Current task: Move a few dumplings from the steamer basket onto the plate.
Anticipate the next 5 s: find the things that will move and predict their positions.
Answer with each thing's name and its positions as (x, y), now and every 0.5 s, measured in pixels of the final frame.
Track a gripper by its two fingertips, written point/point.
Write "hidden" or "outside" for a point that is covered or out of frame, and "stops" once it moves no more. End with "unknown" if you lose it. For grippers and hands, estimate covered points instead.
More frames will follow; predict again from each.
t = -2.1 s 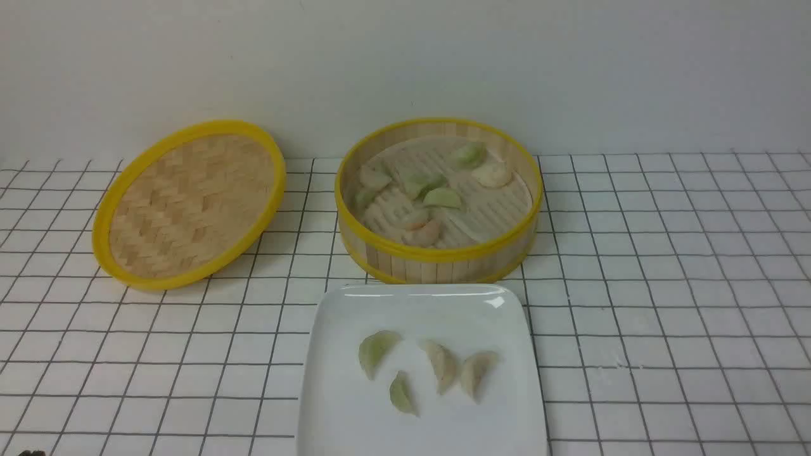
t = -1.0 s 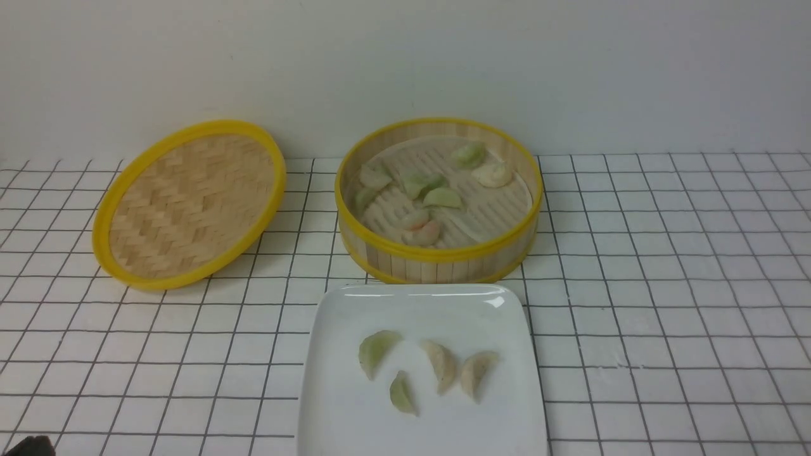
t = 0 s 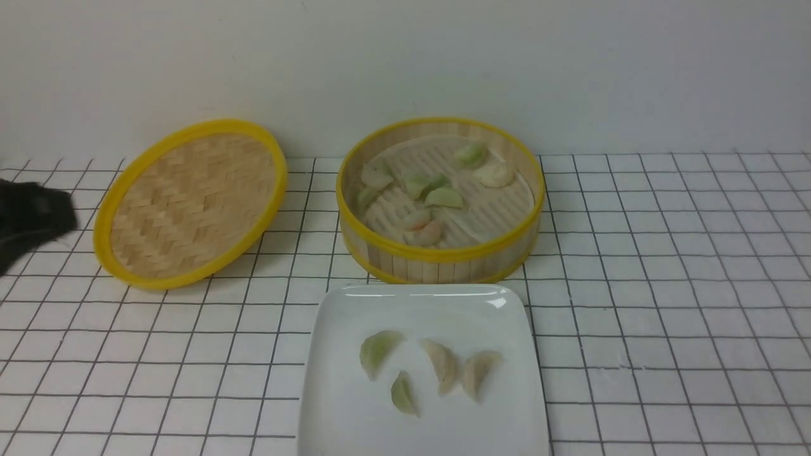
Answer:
pink dumpling: (414, 220) (414, 220) (414, 220) (414, 221) (414, 223) (413, 224) (392, 296) (371, 367) (355, 422) (362, 412) (362, 412)
robot's left gripper: (56, 207)/(56, 207) (284, 246)/(284, 246) (381, 165)/(388, 167) (393, 203)/(414, 215) (408, 213)/(426, 229) (405, 207)/(416, 216) (363, 147)/(379, 155) (341, 371)/(360, 381) (328, 359)/(354, 378) (201, 325)/(201, 325) (141, 387)/(141, 387)
robot's right gripper: outside outside outside outside outside outside outside (810, 270)/(810, 270) (666, 187)/(667, 187) (491, 159)/(503, 154) (422, 224)/(453, 216)

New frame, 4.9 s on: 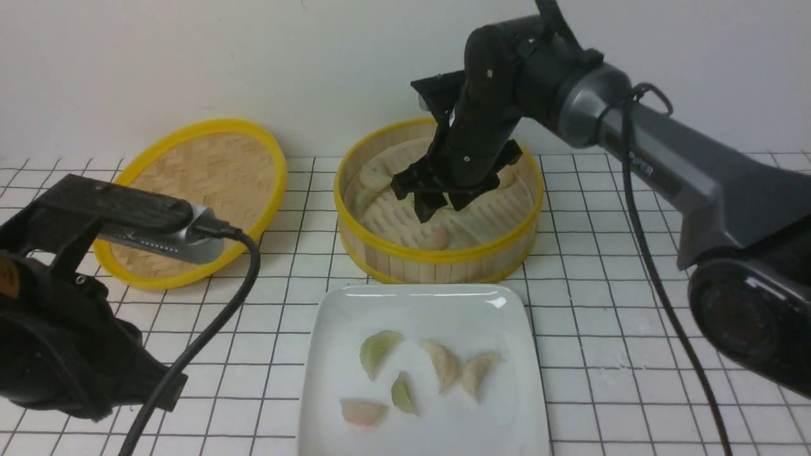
pink dumpling: (435, 238) (435, 238) (453, 231) (471, 258) (480, 311) (484, 332) stops
robot's left gripper: (147, 384)/(147, 384) (137, 386)/(137, 386) (136, 386)/(136, 386) (141, 374)/(141, 374) (138, 368)/(138, 368) (168, 320)/(168, 320) (206, 252)/(206, 252) (139, 249)/(139, 249) (39, 236)/(39, 236) (12, 307)/(12, 307) outside
robot's right gripper: (423, 213)/(453, 204) (420, 245)/(445, 240) (430, 177)/(457, 173) (453, 315)/(481, 305) (441, 267)/(486, 252) (755, 113)/(755, 113) outside outside stops

